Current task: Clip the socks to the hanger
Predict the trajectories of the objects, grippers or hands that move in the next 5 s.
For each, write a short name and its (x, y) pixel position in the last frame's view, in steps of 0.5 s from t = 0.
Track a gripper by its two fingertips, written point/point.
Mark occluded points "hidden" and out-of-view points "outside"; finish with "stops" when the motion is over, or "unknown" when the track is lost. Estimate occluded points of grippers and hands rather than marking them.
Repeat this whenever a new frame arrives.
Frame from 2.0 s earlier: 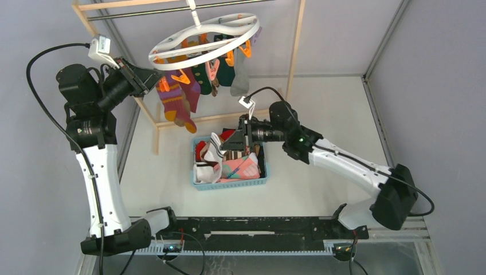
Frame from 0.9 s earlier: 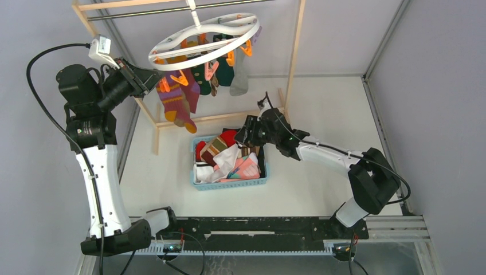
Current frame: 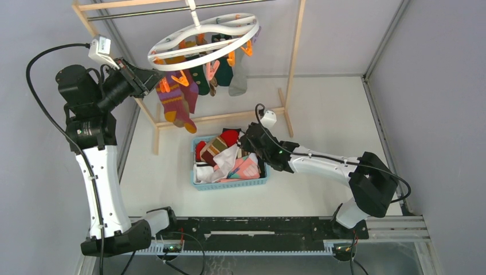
white sock with black stripes: (225, 162) (227, 151) (209, 143) (195, 129) (185, 125) (181, 120) (182, 119) (182, 120) (185, 128) (183, 123) (181, 119)
robot's left gripper: (162, 72)/(163, 72) (163, 72)/(164, 72) (166, 74)/(166, 74) (169, 76)/(169, 76) stops
robot's right gripper: (242, 139)/(242, 139) (235, 126)/(235, 126) (210, 123)/(210, 123) (191, 111)/(191, 111) (185, 104)/(185, 104) (183, 97)/(183, 97) (182, 99)/(182, 99) (182, 98)/(182, 98) (185, 108)/(185, 108) (183, 100)/(183, 100) (182, 97)/(182, 97)

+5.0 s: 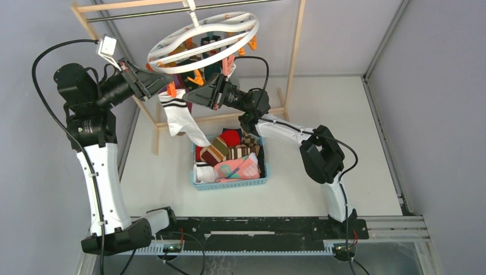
white sock with black stripes: (181, 118) (184, 121) (181, 121) (181, 117) (182, 124) (184, 116) (186, 115) (187, 115) (191, 116) (187, 115) (183, 114)
robot's left gripper: (172, 76)/(172, 76) (172, 76)/(172, 76) (172, 76)/(173, 76) (173, 77)/(173, 78) (173, 77)/(173, 77) (173, 77)/(173, 77) (172, 76)/(173, 76) (169, 77)/(175, 79) (164, 93)/(173, 95) (174, 104)/(175, 104) (172, 101)/(172, 101)
robot's right gripper: (182, 97)/(182, 97) (182, 98)/(182, 98) (178, 96)/(178, 96) (180, 95)/(180, 95) (182, 100)/(182, 100) (183, 94)/(183, 94) (182, 94)/(182, 94) (182, 90)/(182, 90) (184, 89)/(184, 89) (182, 91)/(182, 91) (200, 92)/(198, 89)

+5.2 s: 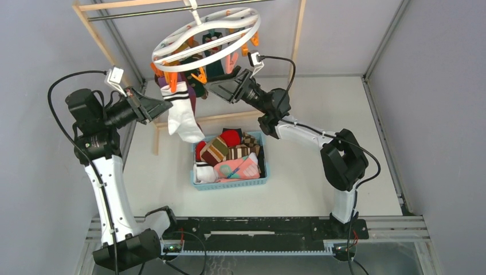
white sock with black stripes: (181, 114) (177, 114) (174, 114) (180, 110) (176, 100) stops
robot's left gripper: (171, 103)/(171, 103) (167, 102)/(167, 102) (164, 101)/(164, 101) (150, 99)/(161, 97) (147, 95)/(159, 95) (149, 72)/(158, 69) (158, 70)/(164, 66) (160, 66)/(165, 63) (162, 64)/(162, 64) (163, 68)/(163, 68) (163, 69)/(164, 69)
robot's right gripper: (205, 85)/(202, 81) (200, 77)/(197, 73) (195, 85)/(194, 84) (187, 80)/(187, 80) (167, 78)/(167, 78) (168, 79)/(168, 79) (165, 78)/(165, 78) (164, 78)/(164, 78) (165, 89)/(175, 83) (194, 138)/(205, 133) (204, 171)/(213, 168)

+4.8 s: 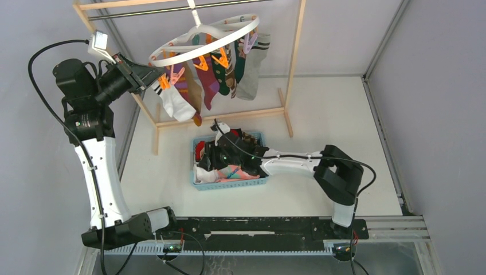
white sock with black stripes: (205, 172) (205, 171) (206, 168) (213, 163) (219, 162) (220, 160) (219, 158) stops
robot's right gripper: (200, 164)/(210, 161) (207, 171)/(215, 169) (215, 162)/(215, 162) (223, 144)/(223, 144) (231, 144)/(241, 147) (235, 142)/(245, 149) (238, 141)/(238, 141) (229, 135)/(229, 135) (234, 143)/(238, 145) (233, 136)/(240, 141) (235, 136)/(235, 136)

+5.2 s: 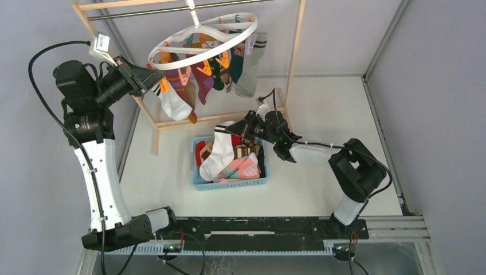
white sock with black stripes: (218, 154) (219, 154) (220, 157) (220, 157) (217, 154) (210, 147) (213, 153) (223, 165) stops
robot's right gripper: (228, 128)/(228, 128) (231, 137)/(231, 137) (232, 142)/(238, 144) (232, 138)/(237, 141) (233, 137)/(233, 137) (215, 125)/(215, 125) (207, 143)/(207, 143) (222, 154)/(227, 151) (220, 146)/(229, 148) (216, 143)/(226, 145) (217, 143)/(220, 144)

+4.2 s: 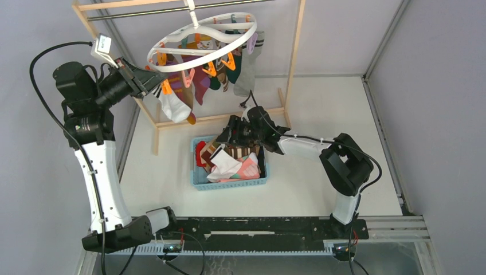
white sock with black stripes: (224, 165) (224, 165) (224, 165) (224, 165) (223, 164) (217, 159) (211, 149) (203, 136) (190, 133) (185, 132) (181, 128)
robot's right gripper: (216, 142)/(225, 144) (217, 144)/(227, 147) (218, 143)/(219, 144) (212, 146)/(220, 147) (214, 147)/(214, 147) (207, 139)/(207, 139) (205, 120)/(205, 120) (200, 114)/(200, 114) (186, 109)/(186, 109) (182, 104)/(182, 104) (182, 99)/(182, 99)

